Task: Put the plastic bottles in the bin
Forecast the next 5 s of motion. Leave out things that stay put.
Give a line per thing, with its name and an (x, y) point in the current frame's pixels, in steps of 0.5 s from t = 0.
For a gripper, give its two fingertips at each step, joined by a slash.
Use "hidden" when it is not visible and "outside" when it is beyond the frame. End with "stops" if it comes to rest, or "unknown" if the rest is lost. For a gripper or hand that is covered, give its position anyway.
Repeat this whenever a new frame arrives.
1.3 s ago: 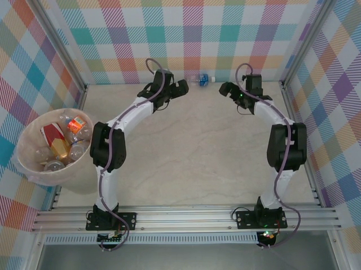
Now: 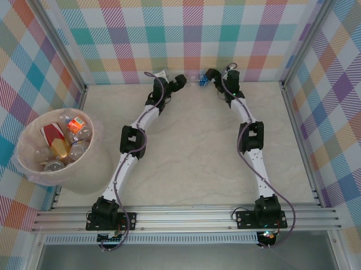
clear plastic bottle with blue label: (199, 80) (182, 83) (170, 86) (168, 85) (163, 86) (155, 90) (150, 92) (149, 99) (151, 117) (144, 135) (93, 113)
robot's left gripper: (173, 81)/(184, 76) (166, 81)/(177, 76) (147, 87)/(159, 78) (149, 92)/(158, 79) (153, 94)/(162, 82) (146, 97)/(159, 87) (146, 96)/(156, 91) (145, 97)/(154, 94) (151, 120)/(161, 117) (150, 147)/(161, 145) (114, 115)/(128, 111)
robot's right gripper: (207, 72)/(215, 80) (186, 78)/(195, 83) (171, 74)/(181, 76) (176, 79)/(187, 82) (166, 87)/(176, 88) (150, 99)/(157, 97) (164, 85)/(175, 86) (189, 96)/(205, 96) (207, 104)/(225, 106) (214, 106)/(233, 110) (212, 105)/(230, 109)

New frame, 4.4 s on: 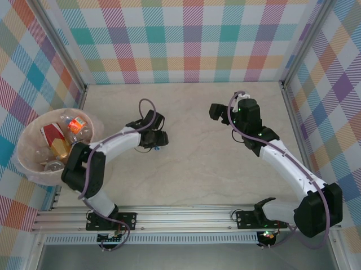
clear plastic bottle with blue label: (154, 140) (103, 118) (55, 104) (25, 119) (26, 120) hidden hidden hidden hidden (45, 152) (45, 152)
robot's left gripper: (153, 143)/(163, 141) (128, 124)/(141, 120) (52, 123)/(67, 115) (39, 144)/(53, 134) (39, 158)/(59, 145) (37, 156)/(61, 136) (72, 117)/(91, 102) (121, 104)/(141, 97) (112, 131)/(133, 128) (114, 138)/(133, 136) (114, 137)/(132, 134)
robot's right gripper: (214, 106)/(233, 110) (213, 105)/(231, 109) (210, 102)/(229, 105) (208, 95)/(227, 98) (205, 91)/(224, 93) (206, 91)/(225, 94) (217, 97)/(237, 100) (233, 109)/(255, 113) (252, 129)/(273, 135) (243, 132)/(262, 134) (238, 130)/(257, 130)

